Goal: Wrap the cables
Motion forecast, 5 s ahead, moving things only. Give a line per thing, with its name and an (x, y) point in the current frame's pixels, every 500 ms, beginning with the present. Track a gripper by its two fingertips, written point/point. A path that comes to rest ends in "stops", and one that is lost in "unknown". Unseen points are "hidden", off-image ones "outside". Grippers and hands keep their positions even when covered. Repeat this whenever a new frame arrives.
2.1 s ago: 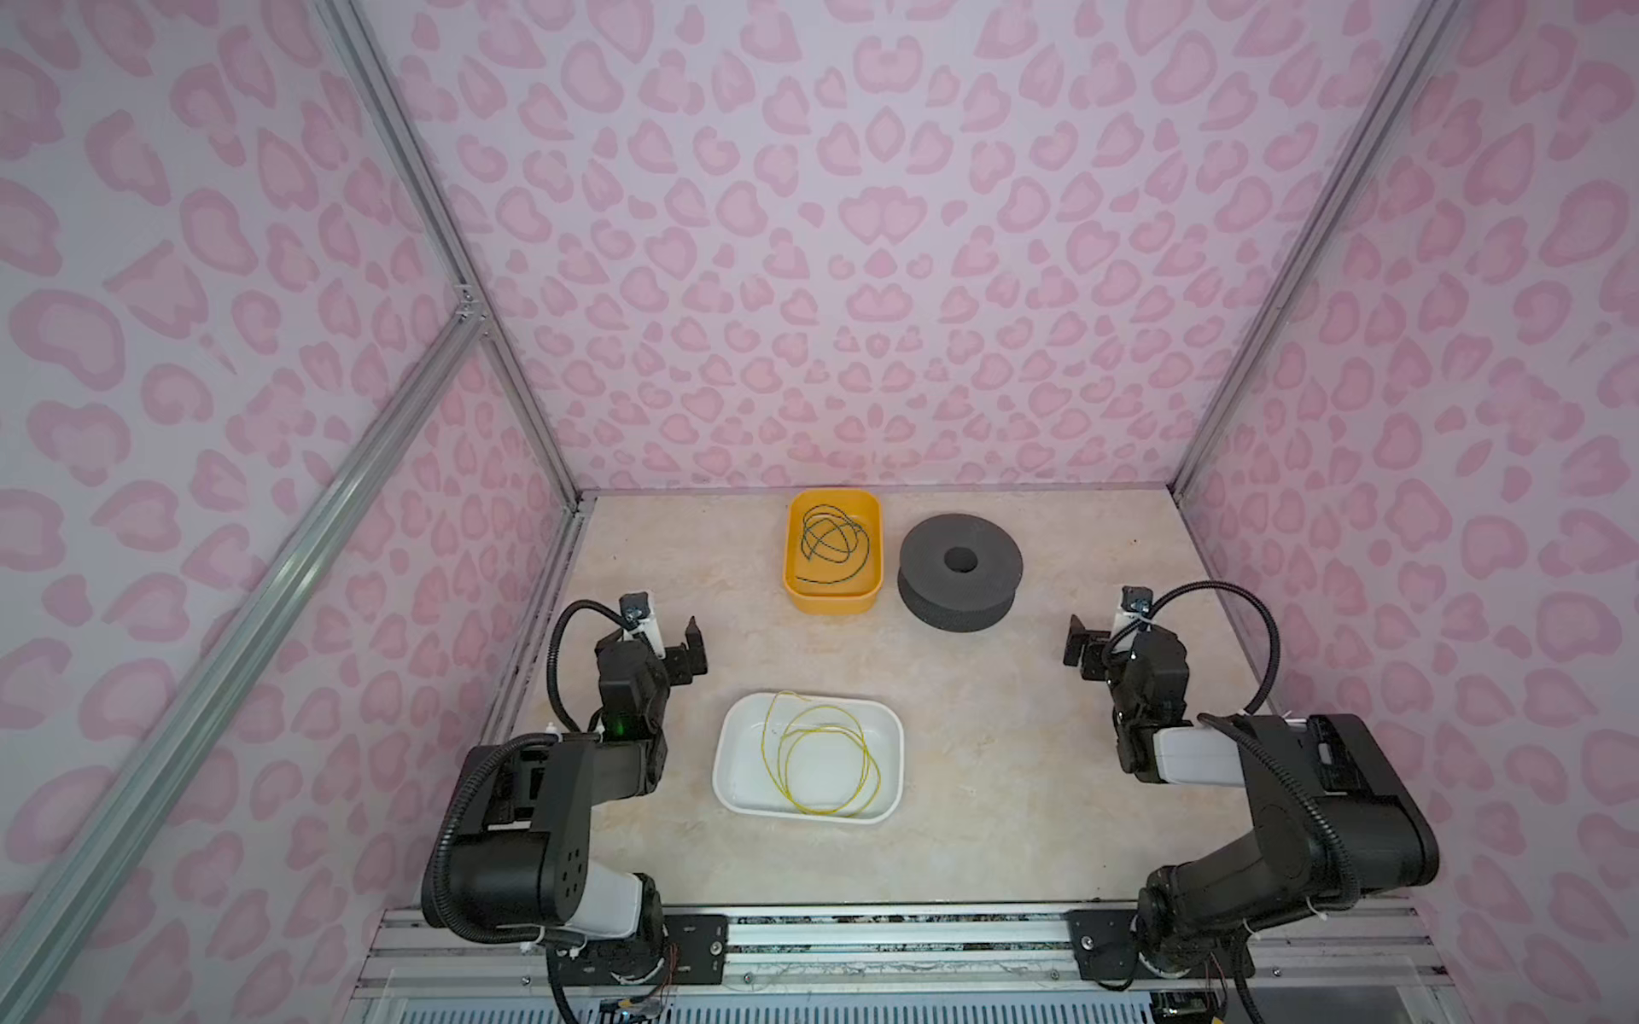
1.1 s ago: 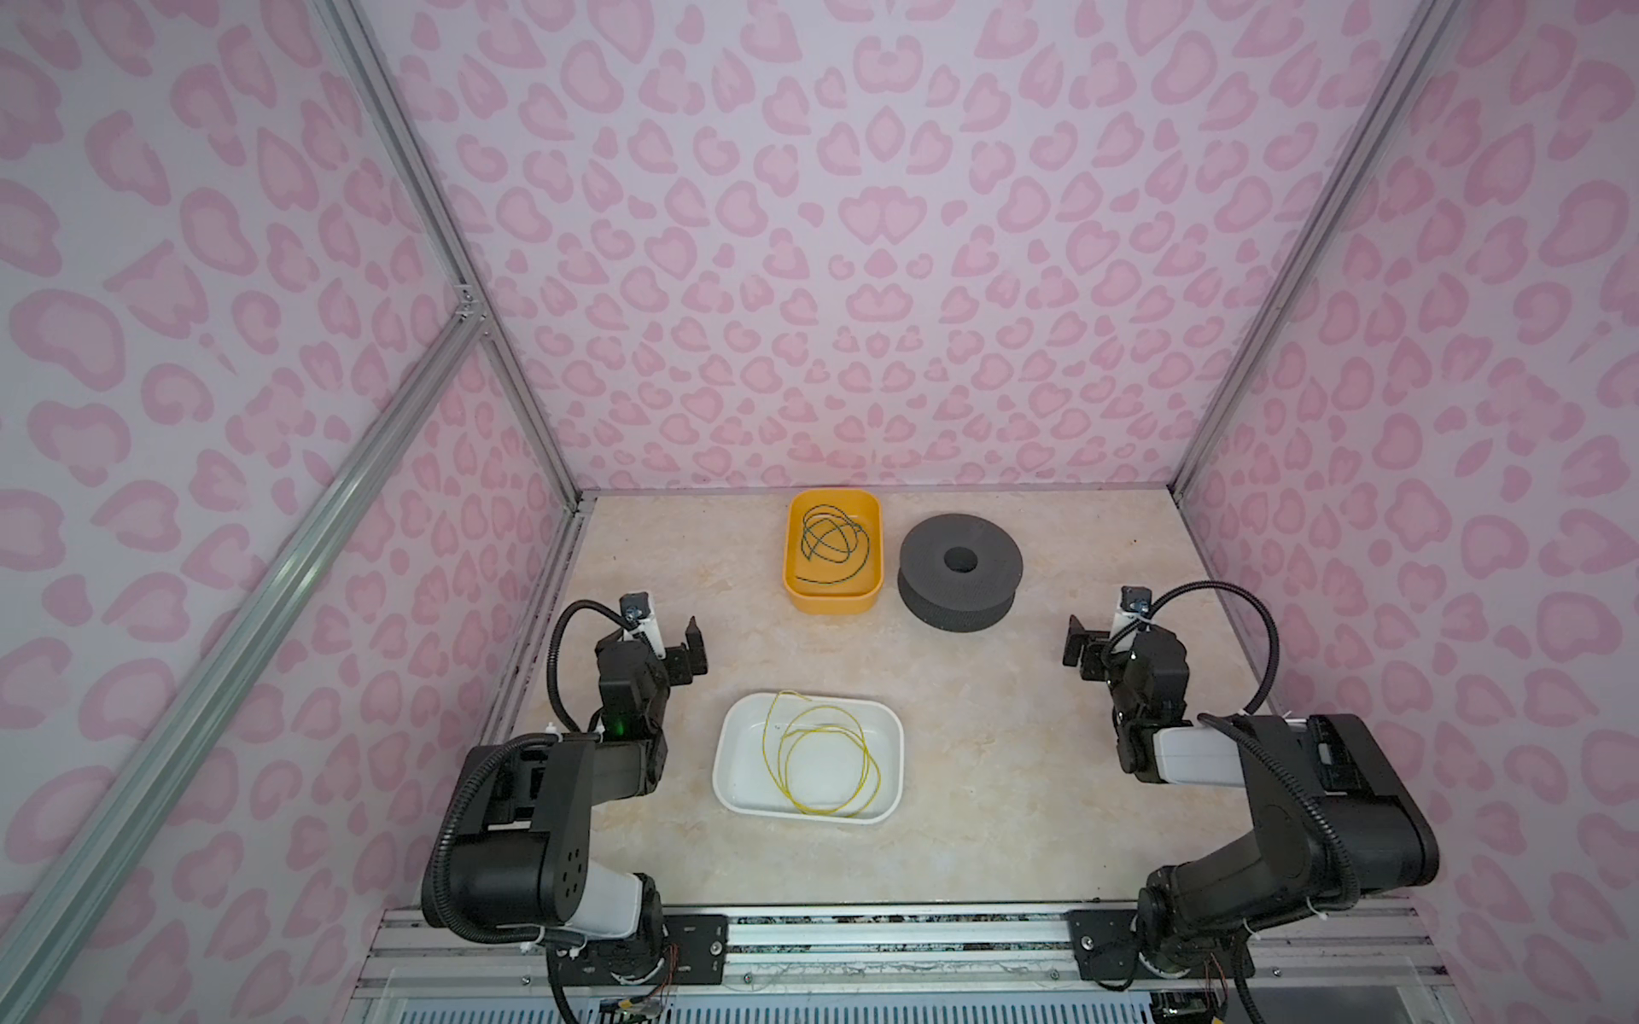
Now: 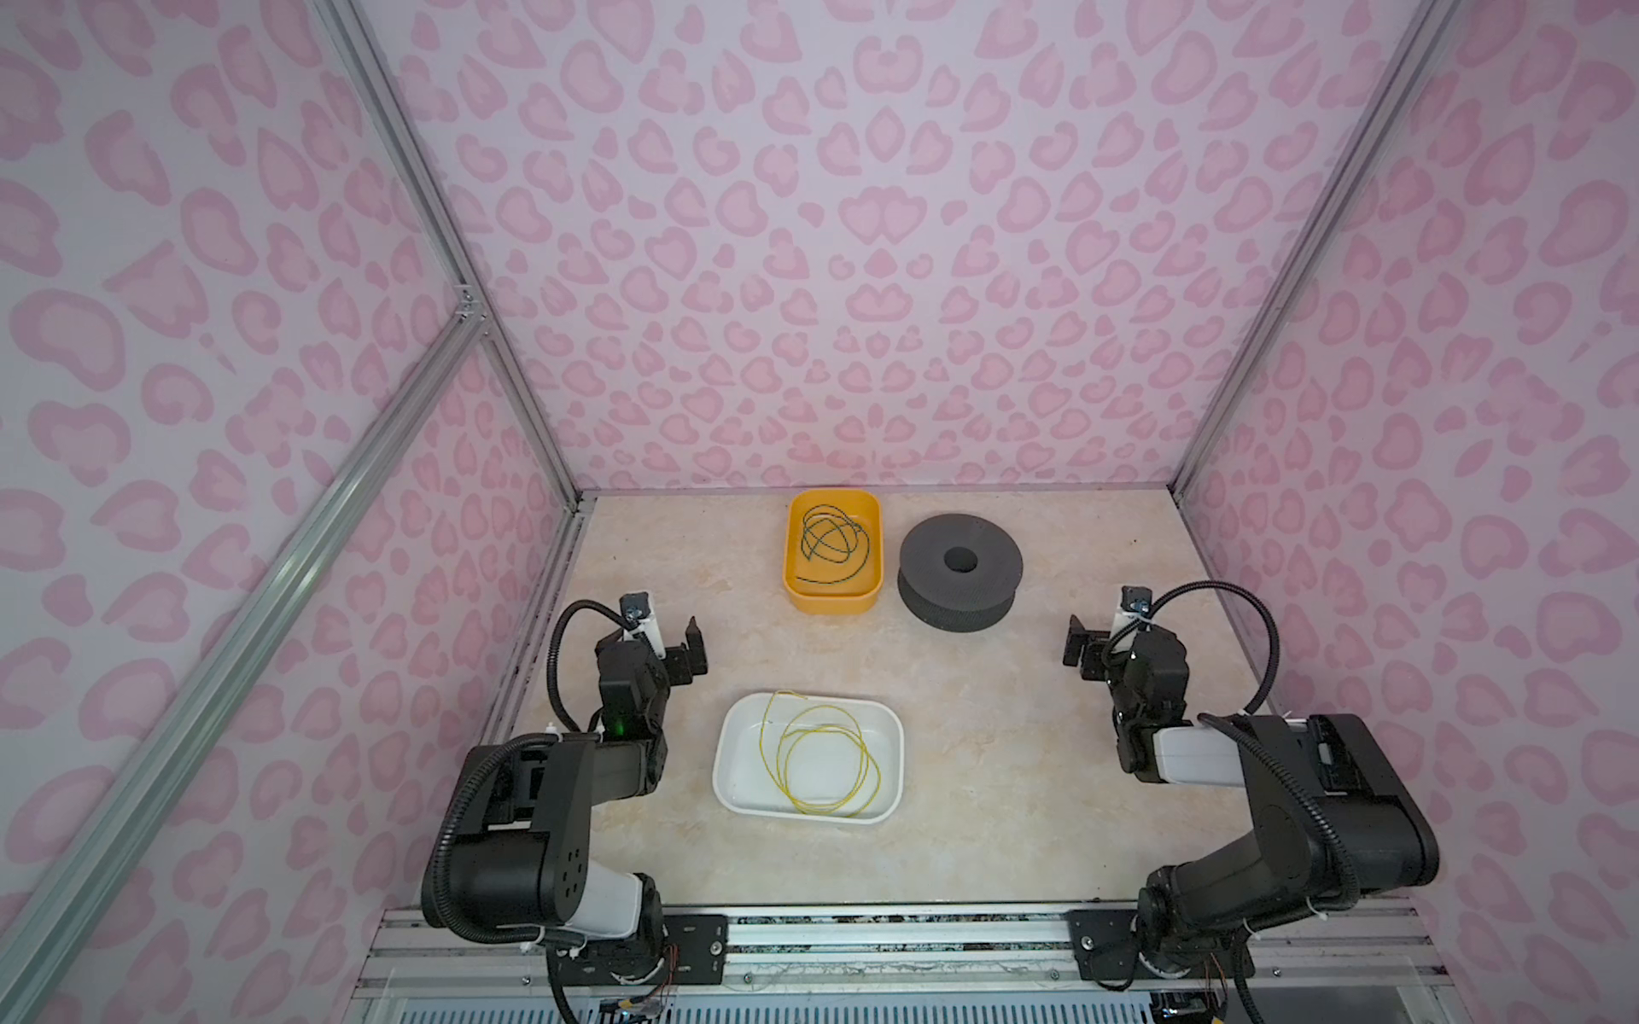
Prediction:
white plastic tray: (809, 758) (809, 758) (809, 758) (809, 758) (809, 758) (808, 737) (805, 703) (806, 682) (784, 617) (721, 546) (697, 552)
yellow cable: (819, 758) (819, 758) (819, 758) (819, 758) (819, 758) (815, 736) (808, 701) (819, 679) (796, 610) (719, 551) (688, 562)
robot's left gripper: (631, 627)/(693, 621) (609, 522)/(675, 508) (706, 666)/(749, 635) (677, 673)/(723, 659) (705, 720)/(740, 712) (717, 725)/(737, 719) (716, 706)/(720, 705) (711, 680)/(714, 678) (699, 636)/(703, 634) (645, 583)/(648, 579) (642, 611)/(643, 607)
robot's right gripper: (1074, 619)/(1138, 623) (1058, 491)/(1131, 497) (979, 603)/(1015, 616) (949, 643)/(972, 645) (948, 648)/(972, 650) (948, 646)/(972, 648) (956, 642)/(979, 643) (964, 644)/(987, 645) (982, 632)/(1005, 635) (999, 629)/(1021, 634) (1015, 629)/(1036, 635)

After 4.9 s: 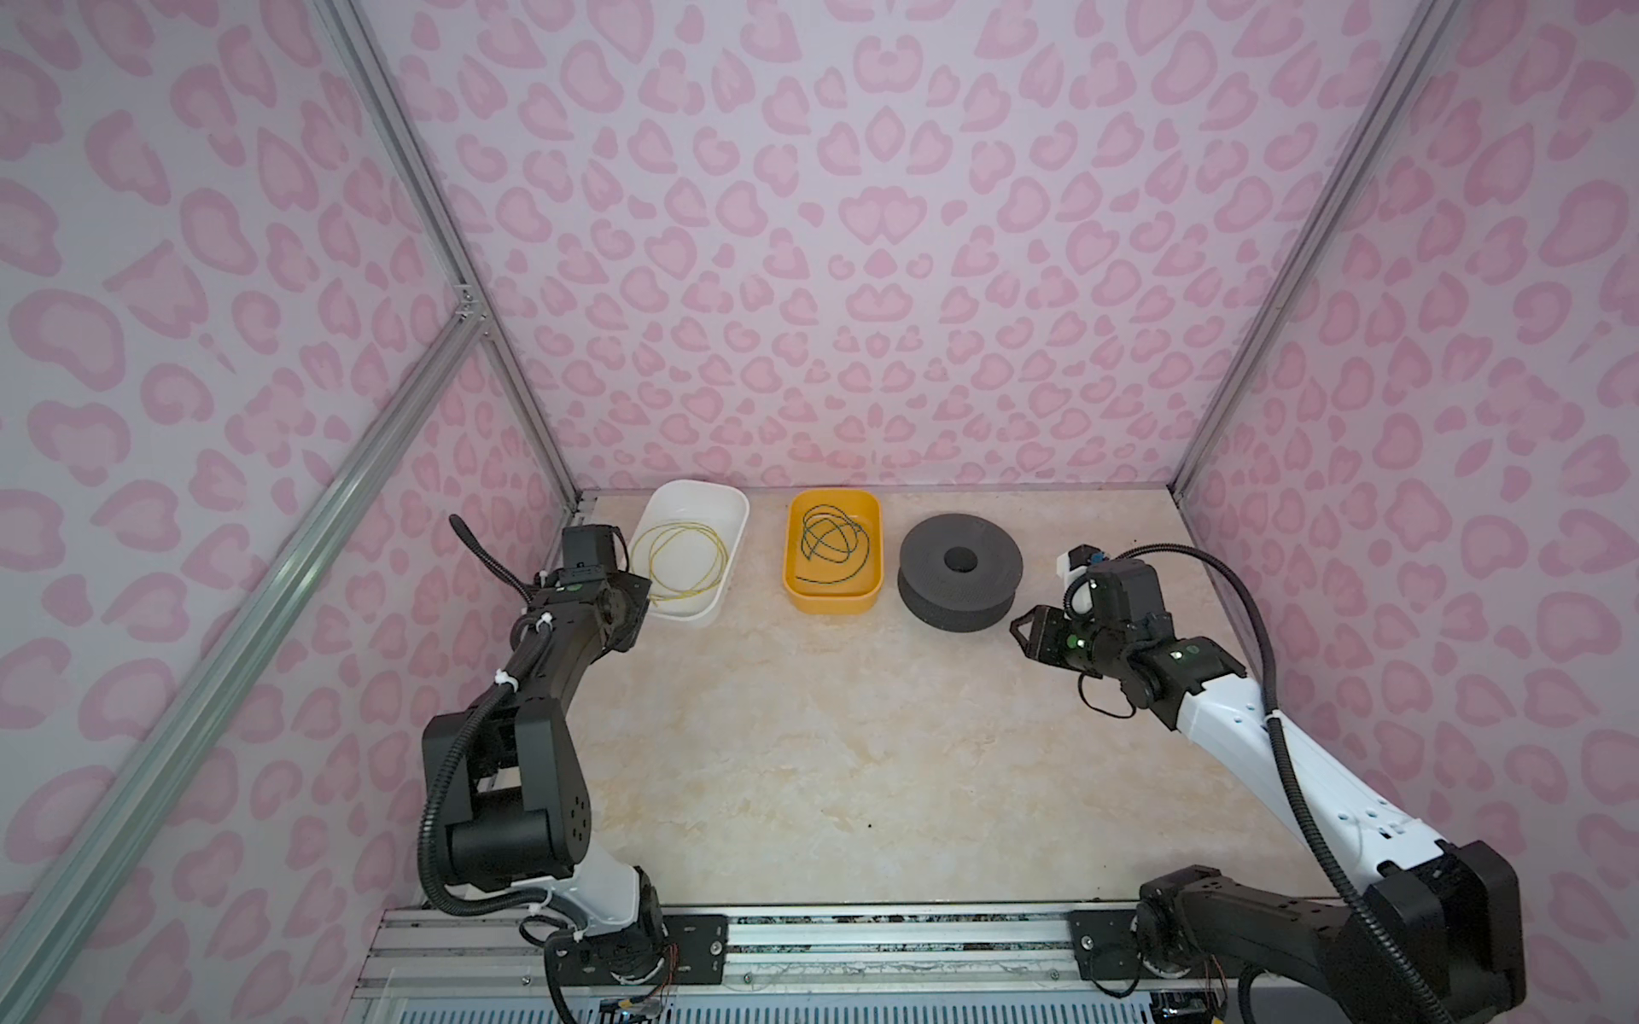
white plastic tray: (686, 550) (727, 555) stops
yellow cable: (676, 561) (722, 565) (735, 558) stops
dark gray spool: (960, 571) (960, 571) (960, 571) (960, 571) (960, 571) (960, 571) (960, 571) (960, 569) (968, 567) (927, 628) (887, 692)
robot's left gripper: (635, 609)/(636, 605) (676, 606)/(679, 598) (716, 601)/(721, 586) (694, 615)/(717, 562) (669, 578)/(714, 538) (681, 616)/(724, 584) (736, 617)/(768, 584) (757, 592)/(783, 563) (757, 582)/(783, 554) (749, 588)/(777, 561) (751, 618)/(780, 593)
robot's right gripper: (1011, 627)/(1033, 633) (1024, 628)/(1046, 635) (1027, 629)/(1051, 636) (1024, 621)/(1060, 634) (1078, 587)/(1097, 612) (1034, 578)/(1046, 602) (1008, 583)/(1012, 601) (997, 571)/(996, 576) (1009, 558)/(1008, 559) (983, 627)/(982, 628) (931, 701)/(932, 702)

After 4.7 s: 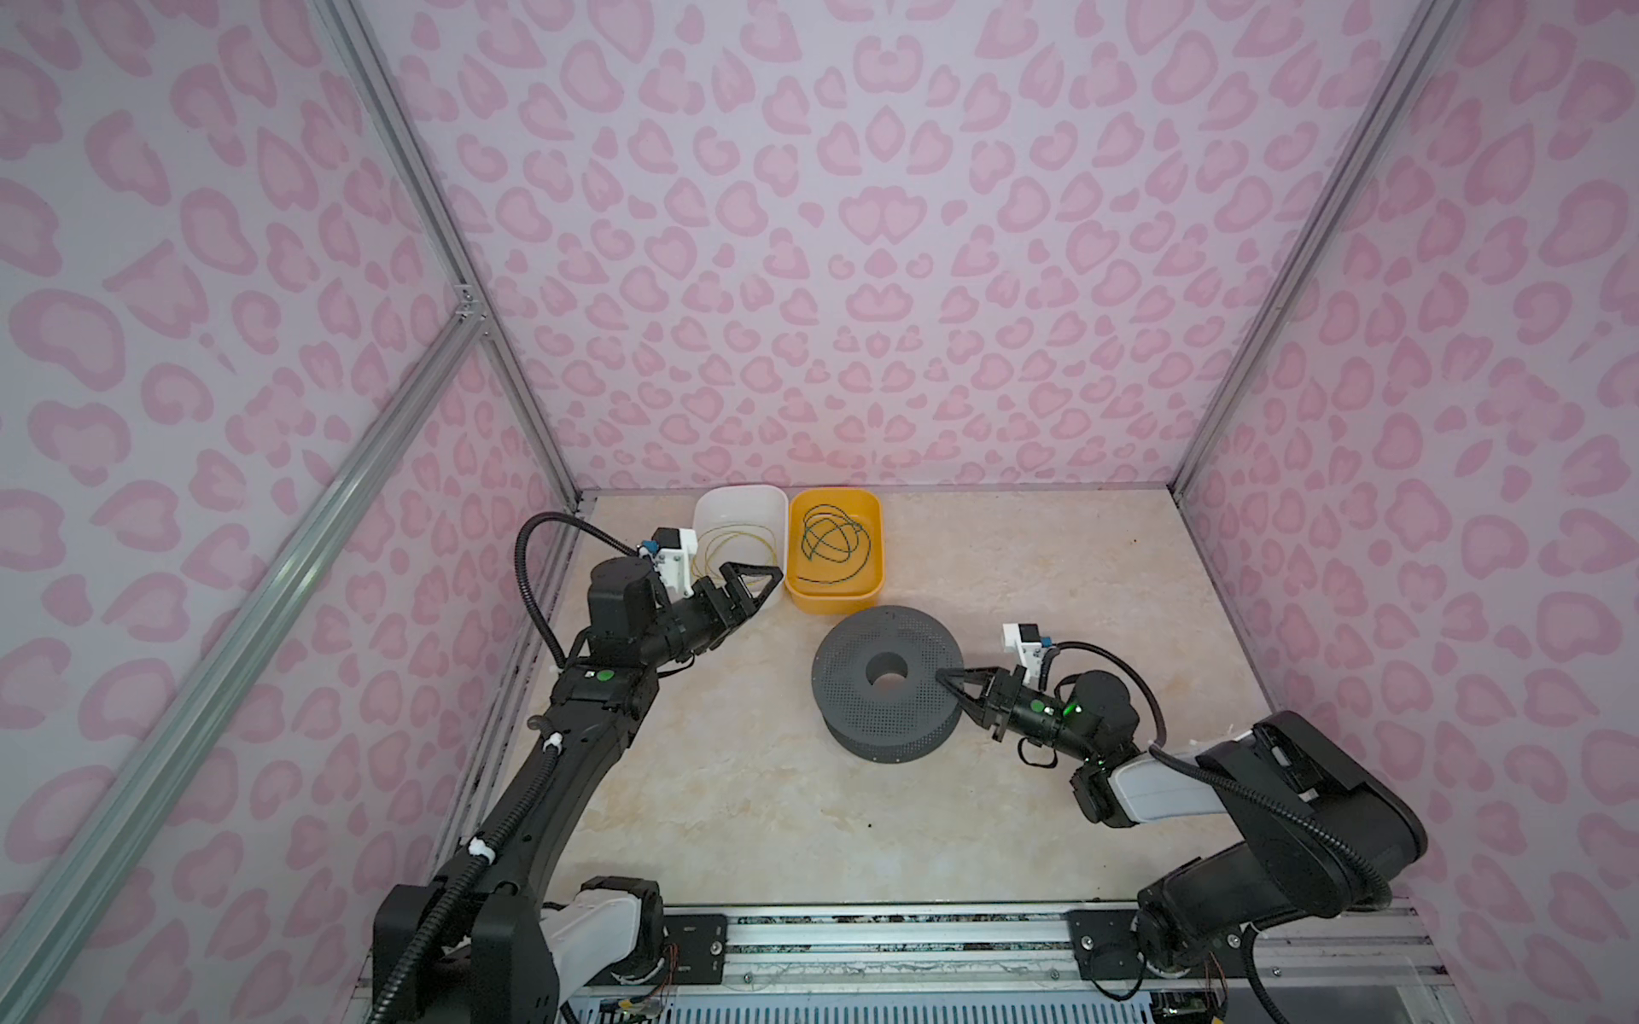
dark gray spool: (886, 684) (887, 700) (888, 716) stops
robot's left gripper: (752, 601)/(781, 575) (746, 624)/(778, 600) (738, 626)/(770, 602) (708, 615)/(748, 588) (672, 625)/(718, 585) (700, 615)/(732, 572) (700, 600)/(727, 562) (693, 599)/(710, 575) (709, 580)/(711, 577) (713, 538)/(714, 537) (704, 587)/(730, 554)
robot's right gripper: (938, 674)/(938, 675) (935, 715)/(936, 719) (944, 703)/(953, 721) (1018, 693)/(1041, 704) (1055, 670)/(1080, 677) (1021, 669)/(1045, 674) (1021, 675)/(1045, 679) (1011, 666)/(1034, 670) (1013, 665)/(1029, 669) (1012, 661)/(1026, 664) (1014, 656)/(1046, 664)

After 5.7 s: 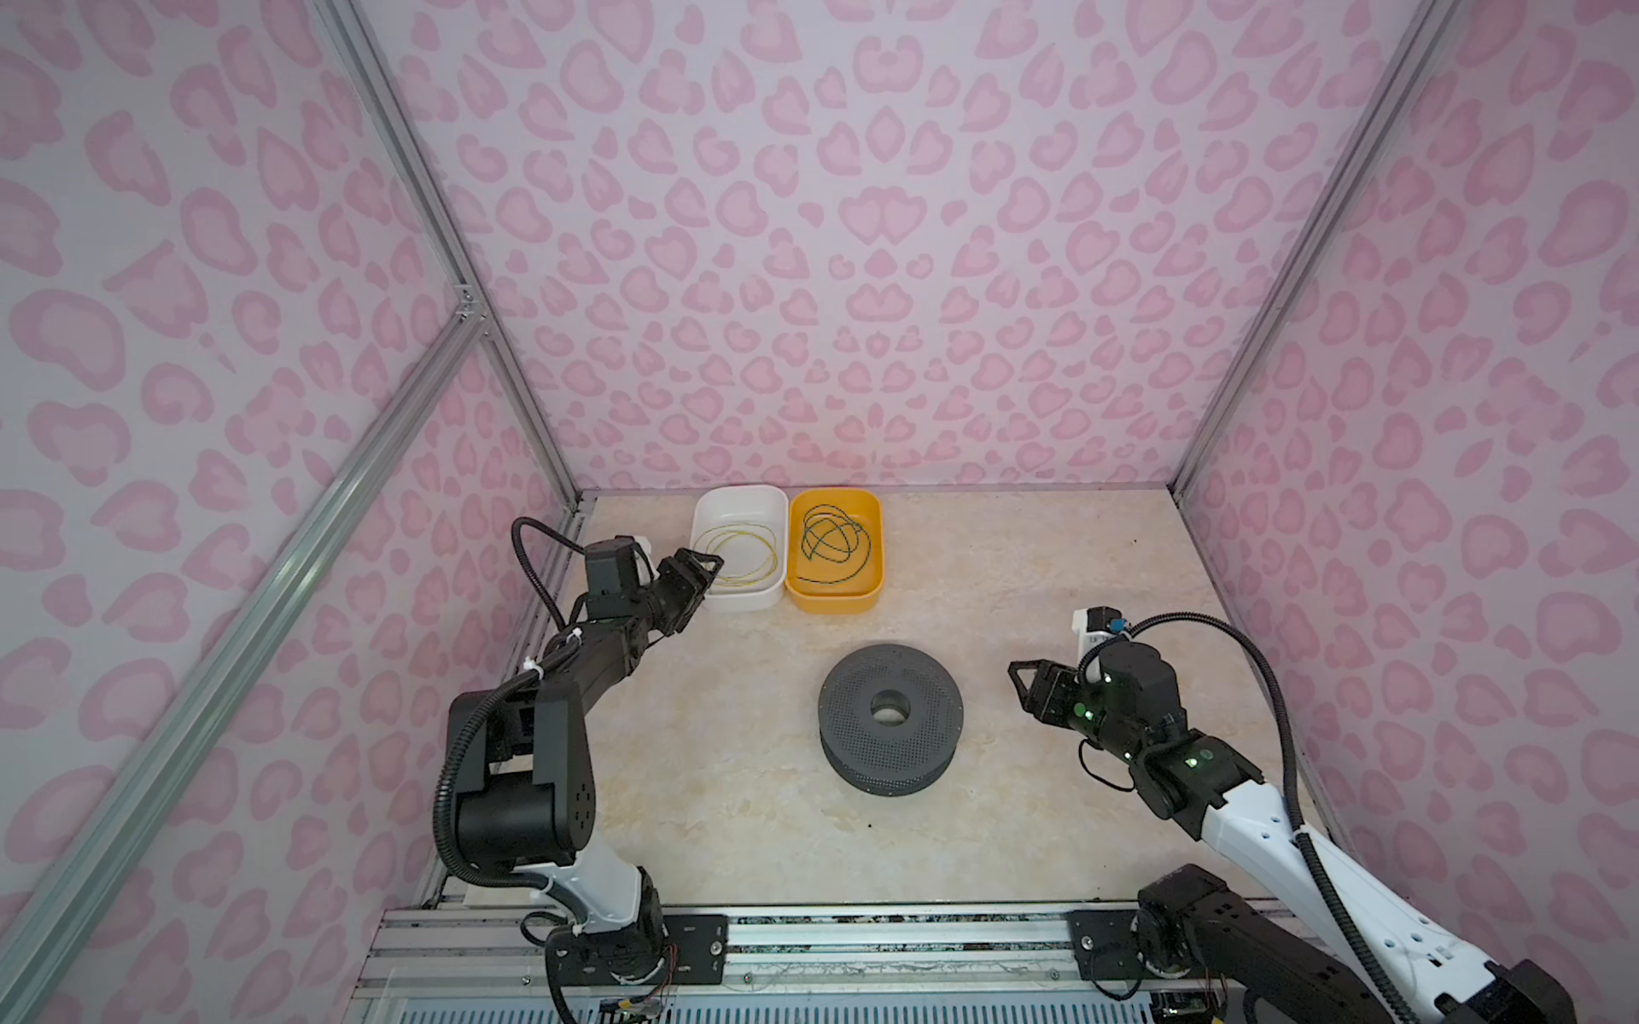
yellow cable: (735, 558) (735, 558) (735, 558) (734, 558) (733, 556) (734, 520) (778, 515) (850, 537) (898, 573) (913, 599) (905, 616)
robot's left gripper: (703, 592)/(722, 561) (707, 578)/(717, 562) (701, 589)/(713, 568) (701, 576)/(708, 565) (703, 557)/(704, 556) (701, 498)/(702, 498) (716, 449)/(717, 448) (810, 515)/(811, 514) (848, 562)/(849, 562) (870, 573)/(871, 574) (877, 583)/(878, 584)
robot's right gripper: (1010, 668)/(1040, 676) (1012, 667)/(1040, 675) (1012, 663)/(1039, 671) (1013, 662)/(1038, 670) (1015, 660)/(1040, 668) (1016, 653)/(1040, 661) (1009, 630)/(1033, 637) (978, 595)/(1001, 607) (1009, 592)/(1034, 599) (969, 604)/(1005, 597) (951, 600)/(977, 594)

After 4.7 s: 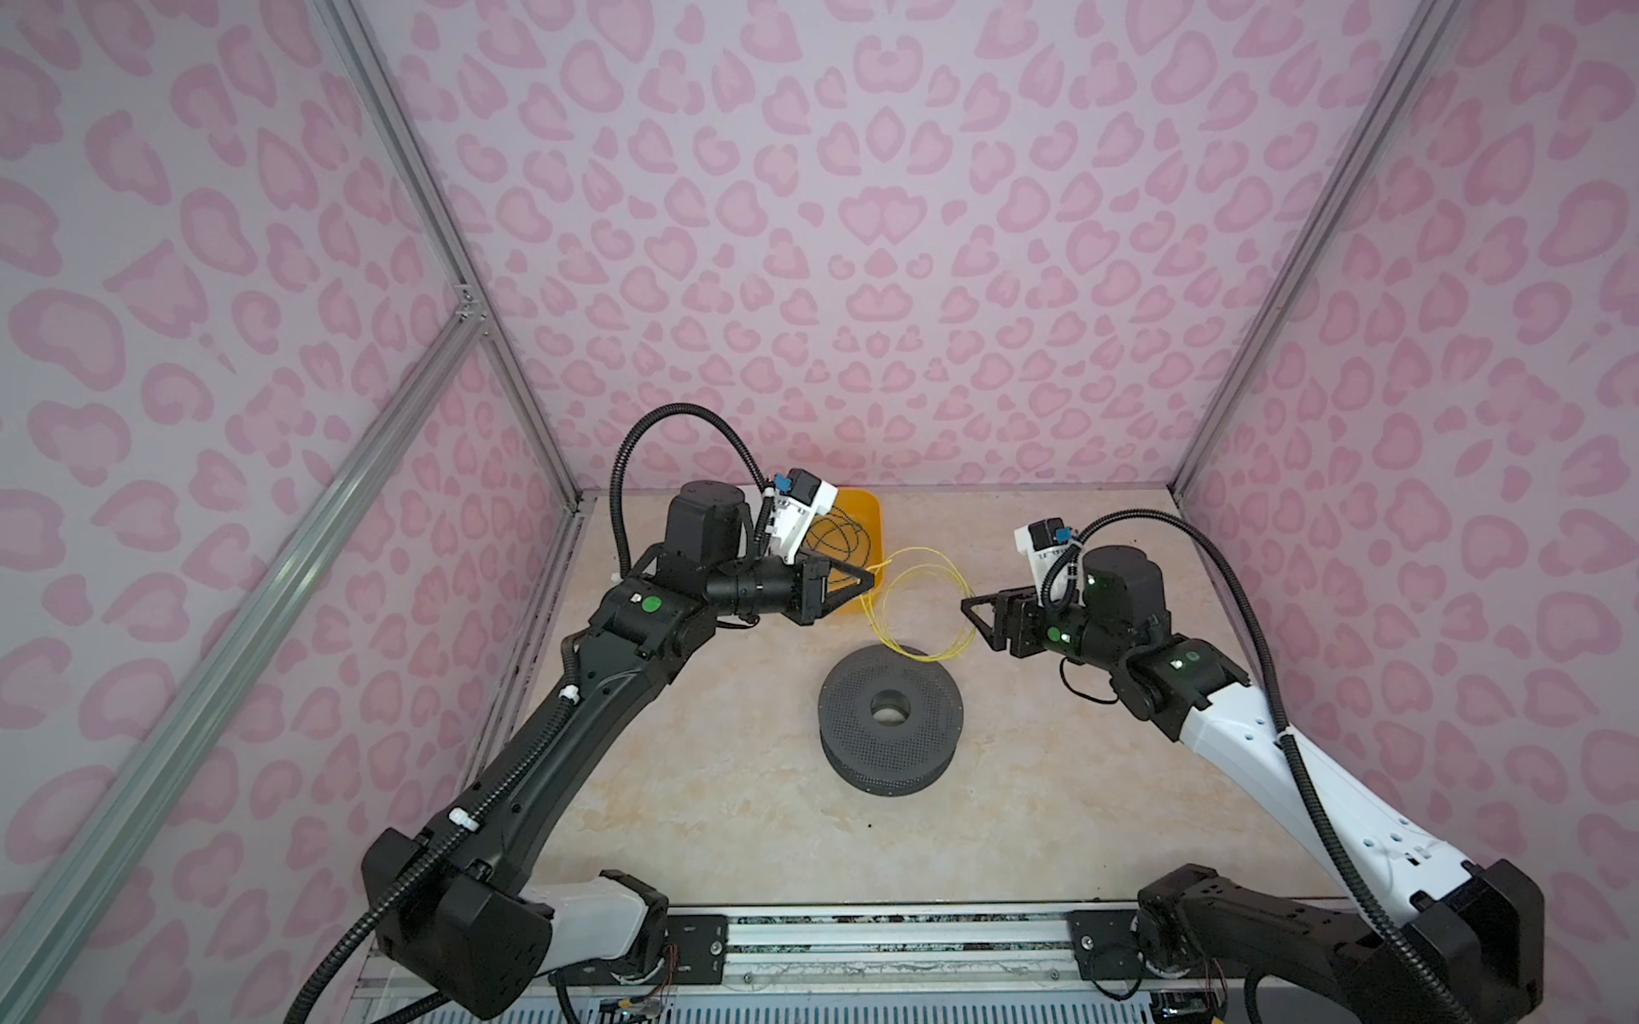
yellow cable: (914, 604) (911, 609) (938, 586) (968, 563) (976, 568) (973, 576) (968, 589) (973, 566) stops
robot's left gripper: (872, 579)/(873, 580) (879, 586)/(881, 586) (863, 584)/(887, 596) (850, 571)/(889, 593) (876, 543)/(911, 572) (896, 546)/(918, 567) (905, 547)/(906, 549) (861, 532)/(862, 532) (839, 526)/(841, 525) (782, 517)/(821, 507) (893, 578)/(928, 603)
robot's right gripper: (962, 605)/(996, 598) (943, 601)/(965, 596) (973, 580)/(975, 580) (1014, 568)/(1016, 568) (1016, 573)/(1018, 573) (1012, 577)/(1013, 577) (1006, 588)/(1008, 588) (1017, 587)/(1018, 588) (1025, 568)/(1027, 568) stops

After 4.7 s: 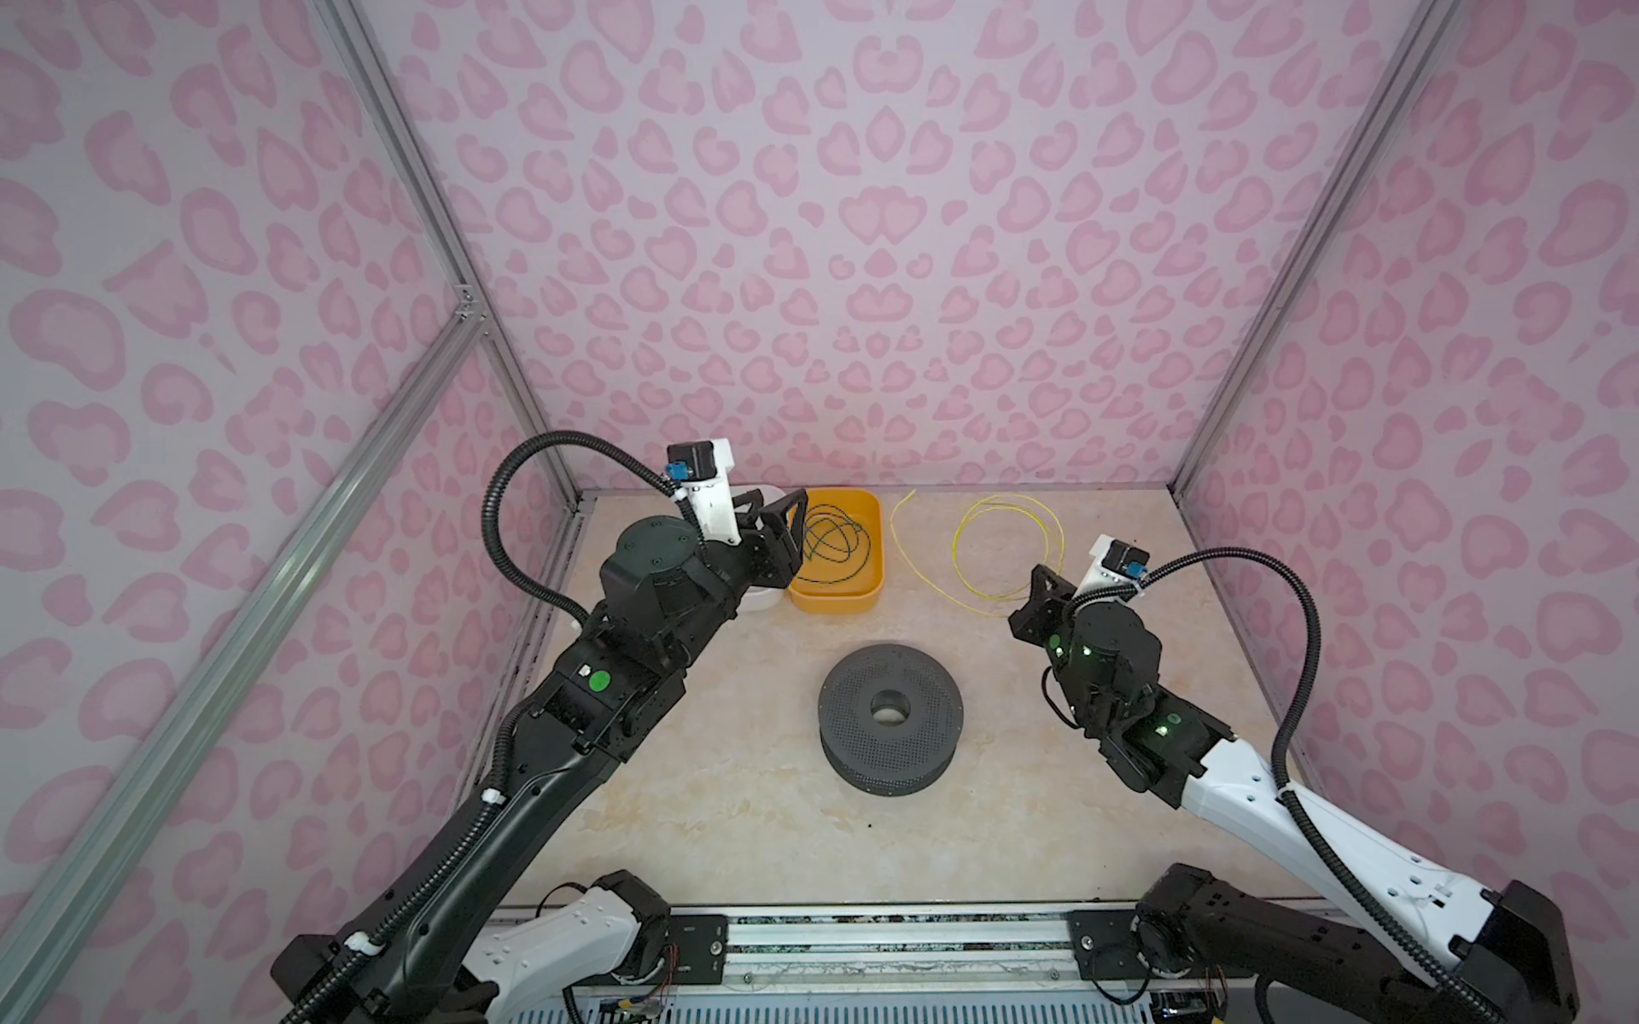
yellow cable: (991, 550) (970, 562) (956, 573) (957, 585) (950, 621) (953, 626) (954, 619) (985, 597) (1034, 564) (1079, 539) (1124, 517)
robot's left gripper: (767, 495)/(808, 496) (937, 609)/(967, 648) (961, 623)/(979, 658) (977, 647)/(978, 648) (980, 657)/(981, 658) (970, 639)/(972, 641) (976, 636)/(978, 637) (976, 631)/(977, 633) (939, 637)/(941, 639) (877, 629)/(878, 630) (843, 623)/(844, 625)
robot's right gripper: (1034, 570)/(1036, 571) (1015, 576)/(1016, 576) (1007, 591)/(1009, 591) (1004, 592)/(1005, 592) (1017, 575)/(1040, 583) (1064, 574)/(1083, 585) (1009, 581)/(1021, 591) (1010, 583)/(1011, 583) (1105, 534)/(1106, 534) (1221, 498)/(1221, 499) (1242, 478)/(1242, 479)

